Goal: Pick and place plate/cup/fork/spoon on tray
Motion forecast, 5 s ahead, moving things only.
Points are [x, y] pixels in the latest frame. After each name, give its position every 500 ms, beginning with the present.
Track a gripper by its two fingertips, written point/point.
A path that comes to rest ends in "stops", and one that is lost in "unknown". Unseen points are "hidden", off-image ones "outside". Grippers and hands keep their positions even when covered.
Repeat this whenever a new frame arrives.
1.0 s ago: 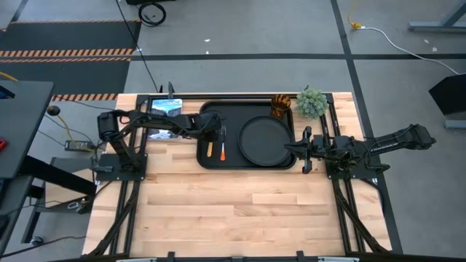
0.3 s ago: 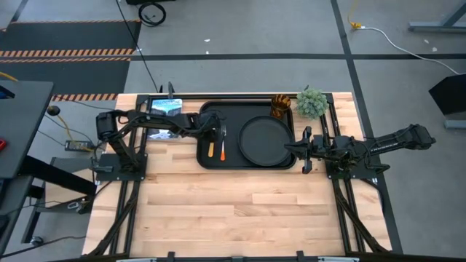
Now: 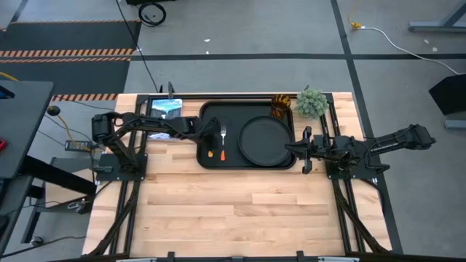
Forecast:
left gripper: [216, 143]/[208, 146] [231, 144]/[226, 151] [248, 139]/[248, 146] [233, 151]/[231, 158] [212, 154]/[212, 161] [198, 153]/[197, 160] [193, 154]/[192, 161] [188, 155]/[187, 162] [183, 155]/[183, 161] stops

